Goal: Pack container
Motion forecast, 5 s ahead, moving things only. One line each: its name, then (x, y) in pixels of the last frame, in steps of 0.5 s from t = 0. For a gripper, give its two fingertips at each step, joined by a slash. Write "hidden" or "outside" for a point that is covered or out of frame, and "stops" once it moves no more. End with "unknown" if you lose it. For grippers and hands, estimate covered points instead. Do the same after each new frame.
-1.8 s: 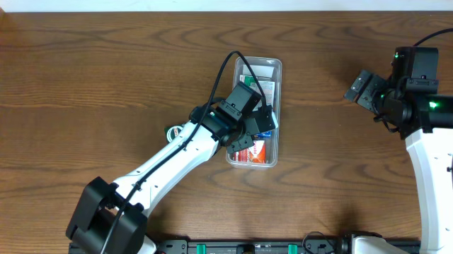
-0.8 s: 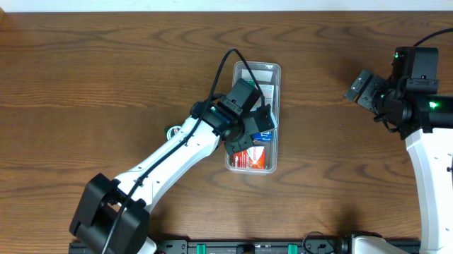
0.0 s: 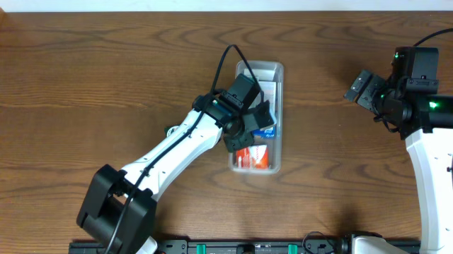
clear plastic container: (257, 117) (250, 128) stops
robot's left gripper: (252, 128)/(254, 135) (250, 132)/(252, 139) (246, 126)/(254, 147) (240, 101)/(261, 132) (136, 94)/(173, 92) (155, 117)/(186, 110) (168, 127)/(197, 121) (174, 130)/(190, 126) (168, 116)/(187, 115) (235, 132)/(245, 151) (269, 152)/(267, 172)

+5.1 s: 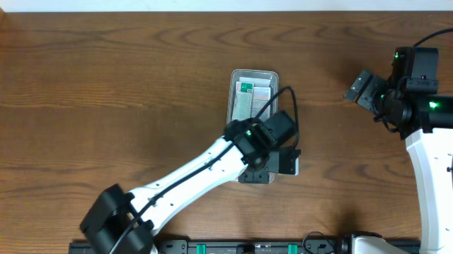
robot's left gripper: (269, 155)/(267, 174) (268, 152)/(265, 171) (269, 146)/(266, 174) (255, 140)/(259, 171) (118, 110)/(164, 118) (92, 118)/(139, 115) stops
robot's right gripper: (353, 86)/(387, 106) (353, 86)/(387, 106) (353, 86)/(387, 106) (353, 86)/(387, 106) (353, 86)/(387, 106) (353, 86)/(387, 106) (353, 86)/(387, 106) (376, 93)/(416, 112) (354, 144)/(395, 151) (343, 157)/(381, 163) (340, 166)/(377, 172)

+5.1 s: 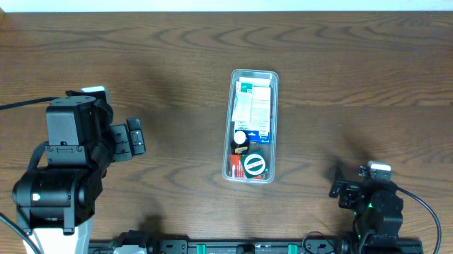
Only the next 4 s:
robot's left gripper: (91, 118)/(139, 115) (91, 118)/(139, 115) (100, 121)/(144, 118) (110, 152)/(149, 147) (118, 158)/(155, 154) stops

